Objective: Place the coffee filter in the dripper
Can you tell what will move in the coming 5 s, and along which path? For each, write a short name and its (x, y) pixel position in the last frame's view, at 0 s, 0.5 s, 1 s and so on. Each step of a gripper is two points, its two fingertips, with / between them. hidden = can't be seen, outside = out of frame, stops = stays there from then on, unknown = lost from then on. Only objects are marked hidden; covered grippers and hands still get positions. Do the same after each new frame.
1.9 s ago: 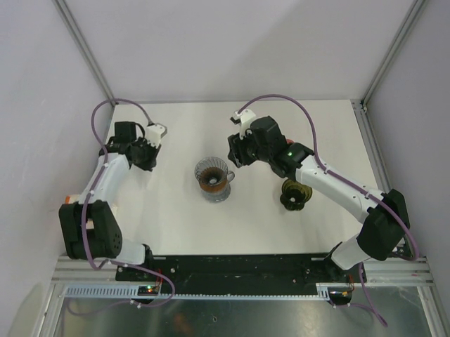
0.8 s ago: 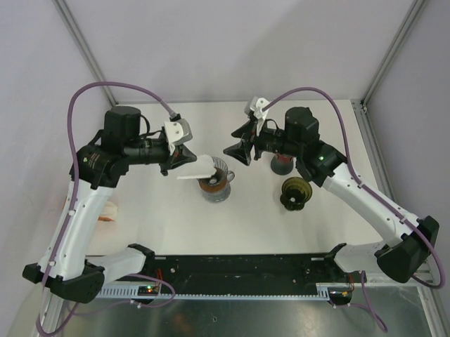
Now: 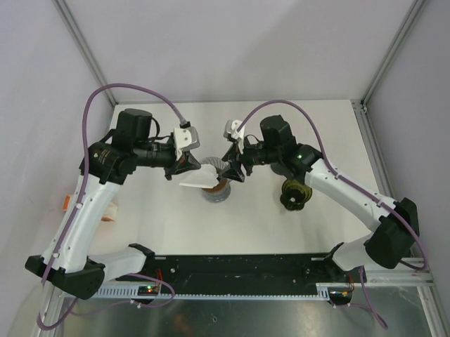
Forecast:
white paper coffee filter: (200, 177) (200, 180) (201, 183) (220, 153) (226, 145) (228, 144) (225, 146) (223, 150) (217, 161) (212, 172) (213, 169)
robot's left gripper: (201, 167)/(201, 167) (202, 168)/(202, 168) (203, 169)/(203, 169) (181, 129)/(199, 150) (198, 129)/(219, 148) (206, 129)/(226, 145) (210, 132)/(214, 135) (206, 136)/(206, 136) (206, 150)/(206, 150) (206, 164)/(206, 164) (207, 170)/(207, 170)
robot's right gripper: (219, 174)/(222, 160) (213, 182)/(215, 168) (208, 177)/(208, 177) (229, 150)/(229, 150) (231, 142)/(231, 142) (230, 139)/(230, 139) (228, 141)/(228, 141) (231, 145)/(232, 145) (227, 152)/(236, 149) (240, 152)/(249, 148) (238, 155)/(247, 150)

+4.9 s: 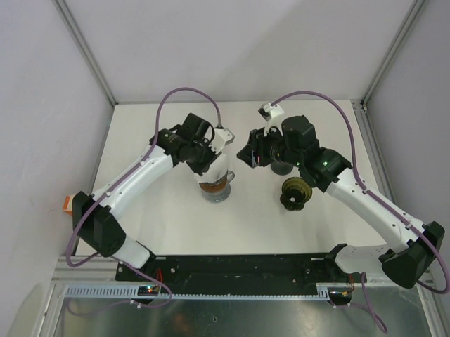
robot's left gripper: (207, 170)/(207, 170) (205, 161)/(211, 168) (197, 151)/(209, 164) (196, 151)/(208, 163) (189, 145)/(205, 160) (167, 138)/(188, 152) (145, 145)/(168, 155) stops
robot's right gripper: (238, 154)/(247, 150) (235, 158)/(243, 153) (221, 179)/(226, 168) (216, 194)/(214, 179) (213, 181)/(213, 179) (213, 162)/(213, 162) (210, 168)/(210, 168) (208, 178)/(208, 178) (209, 181)/(209, 181) stops

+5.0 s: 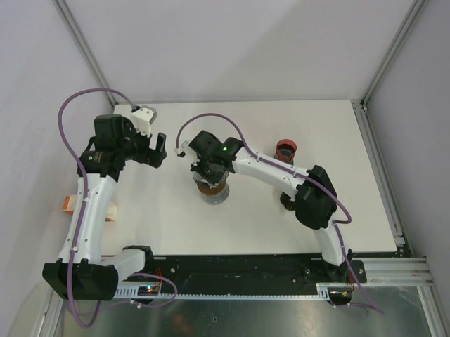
robot's left gripper: (142, 144)/(165, 154) (142, 144)/(165, 154) (142, 144)/(165, 154) (142, 144)/(165, 154) (142, 144)/(165, 154) (142, 144)/(166, 154) (142, 144)/(166, 154) (143, 144)/(166, 154) (158, 146)/(179, 157) (176, 153)/(195, 165) (168, 153)/(189, 165)
robot's right gripper: (210, 181)/(210, 181) (208, 180)/(211, 177) (207, 175)/(207, 174) (207, 181)/(207, 181) (211, 184)/(211, 184) (211, 183)/(212, 182) (210, 182)/(213, 176) (210, 177)/(214, 169) (211, 164)/(218, 156) (245, 158)/(255, 153) (284, 150)/(296, 149)

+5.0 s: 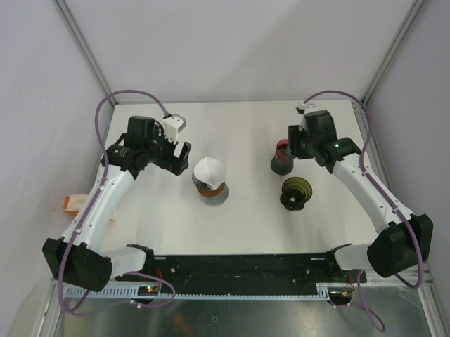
dark carafe with red rim: (283, 157) (283, 157) (278, 162) (268, 169) (258, 177) (255, 192) stops
olive green dripper: (296, 194) (296, 194) (296, 194) (296, 194) (296, 194) (296, 194) (296, 194) (296, 194) (295, 189) (295, 180) (295, 180)
robot's left gripper: (167, 153)/(187, 165) (157, 152)/(179, 163) stops
robot's right gripper: (288, 151)/(300, 150) (300, 160)/(312, 161) (292, 147)/(301, 147) (290, 146)/(291, 146) (264, 160)/(264, 160) (256, 178)/(257, 176) (255, 170)/(260, 160) (292, 163)/(305, 161) (286, 201)/(301, 201) (285, 205)/(296, 206) (281, 193)/(293, 197)

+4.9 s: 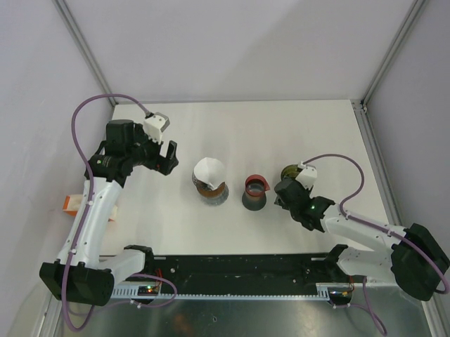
olive green dripper: (295, 180) (300, 176) (300, 173) (304, 171) (309, 146) (292, 130) (266, 140) (257, 155) (257, 174) stops
robot's right gripper: (280, 194)/(292, 198) (299, 189)/(307, 193) (298, 184)/(305, 186) (303, 185)/(303, 185) (308, 162)/(309, 162) (296, 149)/(297, 148) (274, 155)/(275, 155) (271, 167)/(272, 167) (271, 186)/(271, 186) (271, 186)/(271, 185) (268, 189)/(275, 181)

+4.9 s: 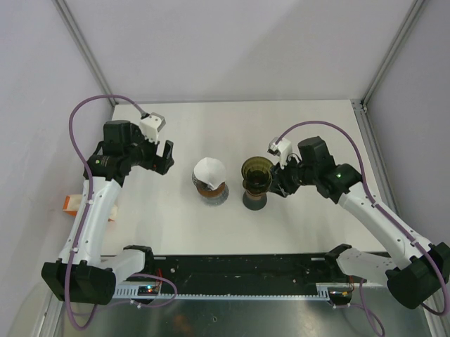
robot's left gripper: (151, 151)/(173, 161) (150, 151)/(172, 161) (114, 161)/(137, 169) (82, 188)/(94, 197) (86, 198)/(93, 206) (86, 199)/(91, 204) (88, 203)/(91, 207) (88, 204)/(88, 204) (87, 201)/(87, 202) (87, 201)/(92, 208) (90, 203)/(93, 207)
robot's right gripper: (269, 189)/(274, 182) (267, 194)/(282, 176) (274, 185)/(291, 166) (273, 185)/(290, 166) (273, 185)/(290, 166) (272, 185)/(289, 166) (271, 186)/(288, 167) (271, 187)/(287, 168) (270, 187)/(286, 168) stops

